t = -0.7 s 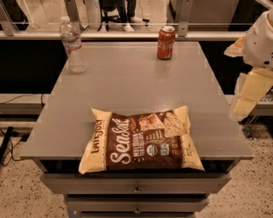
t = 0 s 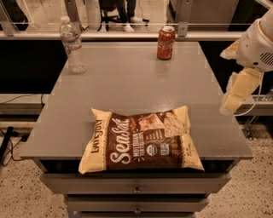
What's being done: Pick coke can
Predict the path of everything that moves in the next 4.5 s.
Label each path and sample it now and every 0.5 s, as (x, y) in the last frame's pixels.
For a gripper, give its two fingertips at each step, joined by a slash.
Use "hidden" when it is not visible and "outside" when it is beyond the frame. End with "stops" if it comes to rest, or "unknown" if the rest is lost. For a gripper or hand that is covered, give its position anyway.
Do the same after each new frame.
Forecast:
robot gripper: (224, 112)/(221, 55) (210, 99)/(213, 49) (197, 87)/(205, 44) (187, 79)/(199, 40) (176, 72)/(193, 39) (164, 62)/(184, 35) (157, 52)/(176, 32) (152, 44)/(168, 28) (153, 40)/(163, 29) (155, 34)/(161, 28)

